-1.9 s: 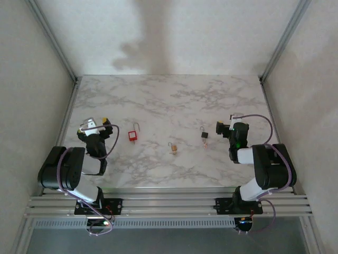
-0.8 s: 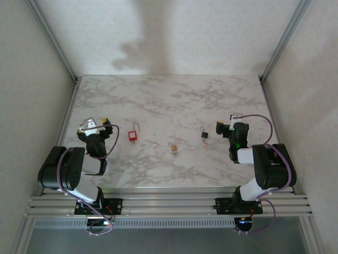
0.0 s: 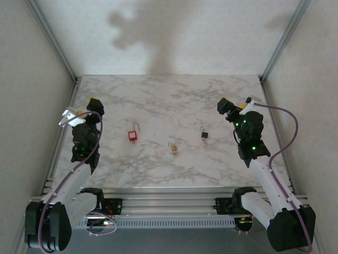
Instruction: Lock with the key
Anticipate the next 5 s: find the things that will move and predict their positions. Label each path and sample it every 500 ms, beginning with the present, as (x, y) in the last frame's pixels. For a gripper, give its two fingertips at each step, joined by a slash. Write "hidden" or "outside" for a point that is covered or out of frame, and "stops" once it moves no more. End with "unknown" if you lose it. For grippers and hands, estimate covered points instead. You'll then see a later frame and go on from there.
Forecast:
robot's left gripper: (81, 110)/(92, 98) (102, 117)/(114, 104) (109, 126)/(123, 115) (111, 134)/(127, 124) (118, 137)/(135, 129) (123, 138)/(137, 133) (124, 140)/(136, 136) (126, 138)/(137, 135) (127, 138)/(136, 135) stops
robot's right gripper: (224, 98)/(240, 105) (205, 108)/(221, 114) (196, 118)/(214, 122) (186, 126)/(204, 127) (185, 126)/(203, 127) stops

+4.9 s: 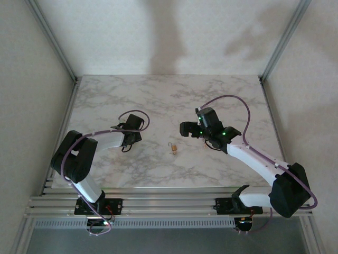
red padlock: hidden hidden hidden (155, 131) (162, 135) (170, 137) (173, 138) (172, 140) (170, 140) (168, 140) (166, 139)
robot's left gripper: (128, 137)/(135, 135) (132, 135)/(138, 134) (144, 137)/(150, 138) (147, 135)/(154, 137) (154, 137)/(160, 140) (163, 136)/(168, 141) (166, 139)/(171, 143) (167, 140)/(172, 145) (163, 138)/(169, 143) (162, 139)/(167, 144) (160, 139)/(166, 144)
robot's right gripper: (183, 127)/(201, 127) (183, 127)/(201, 127) (180, 128)/(198, 129) (185, 122)/(198, 128) (178, 125)/(188, 131) (175, 129)/(183, 134) (176, 131)/(180, 134) (177, 132)/(179, 134) (174, 129)/(177, 130) (173, 129)/(174, 130) (171, 130)/(172, 130)

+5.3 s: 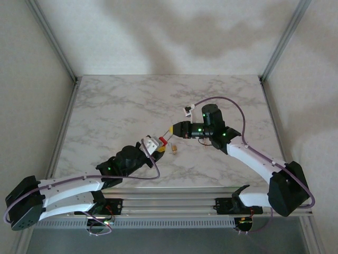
red padlock: (164, 139) (162, 139) (159, 140) (156, 140) (154, 140) (151, 139) (149, 139) (146, 138) (146, 137) (146, 137) (150, 135)
robot's left gripper: (158, 140)/(164, 146) (156, 140)/(161, 146) (154, 141)/(159, 146) (151, 140)/(157, 145) (149, 140)/(155, 145) (147, 139)/(153, 144) (144, 138)/(150, 143) (141, 137)/(147, 141) (141, 137)/(147, 142) (143, 137)/(149, 141) (145, 135)/(152, 139)
robot's right gripper: (170, 130)/(170, 130) (167, 130)/(167, 130) (165, 132)/(165, 132) (161, 133)/(161, 133) (157, 134)/(157, 134) (154, 133)/(154, 133) (150, 132)/(150, 132) (147, 131)/(147, 131) (146, 131)/(147, 131) (145, 140)/(150, 136) (149, 143)/(155, 139)

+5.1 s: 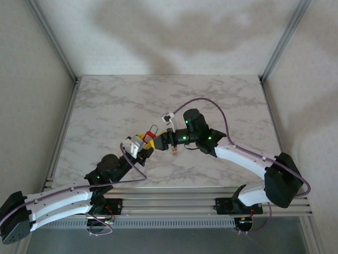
red padlock: (151, 135) (155, 137) (160, 138) (160, 137) (160, 137) (161, 138) (164, 135) (177, 126) (180, 122) stops
robot's left gripper: (146, 135)/(152, 140) (152, 137)/(157, 142) (156, 138)/(161, 144) (155, 136)/(161, 141) (156, 137)/(162, 143) (156, 138)/(162, 143) (158, 135)/(166, 143) (158, 129)/(166, 138) (160, 129)/(168, 135) (162, 128)/(167, 130) (166, 128)/(170, 129)
robot's right gripper: (150, 144)/(155, 139) (154, 145)/(158, 142) (160, 137)/(165, 136) (158, 139)/(162, 138) (157, 142)/(159, 141) (158, 142)/(159, 142) (162, 138)/(164, 138) (175, 128)/(177, 128) (178, 123)/(179, 124) stops

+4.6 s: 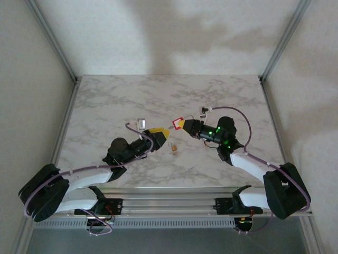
robot's left gripper: (164, 129)/(168, 131) (167, 128)/(170, 129) (170, 128)/(172, 129) (171, 129)/(173, 130) (171, 129)/(172, 130) (170, 129)/(171, 130) (169, 130)/(170, 130) (169, 129)/(169, 129) (169, 130)/(169, 130) (169, 132)/(169, 132) (170, 134)/(170, 134)

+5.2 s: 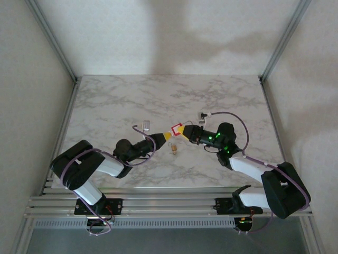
red padlock: (180, 128) (180, 130) (183, 128) (185, 123) (182, 122) (179, 123) (178, 123) (177, 123) (176, 124) (175, 127) (176, 130)
silver key: (171, 133) (172, 135) (174, 132) (176, 126) (173, 126) (171, 127) (169, 127) (168, 128) (168, 129) (168, 132) (168, 134)
robot's left gripper: (170, 135)/(170, 135) (170, 138)/(170, 138) (166, 137)/(166, 137) (169, 134)/(169, 133) (169, 129)/(169, 129) (169, 127)/(169, 127) (169, 128)/(169, 127) (170, 129)/(170, 129) (170, 129)/(170, 129) (168, 133)/(168, 133) (170, 137)/(170, 137)
robot's right gripper: (179, 129)/(179, 130) (179, 132)/(180, 133) (186, 125)/(186, 126) (183, 123)/(184, 124) (180, 122)/(180, 124) (178, 124)/(178, 125) (177, 124)/(177, 125) (176, 125)/(176, 126) (175, 124)/(175, 126) (175, 128)/(175, 129) (177, 132)/(178, 133)

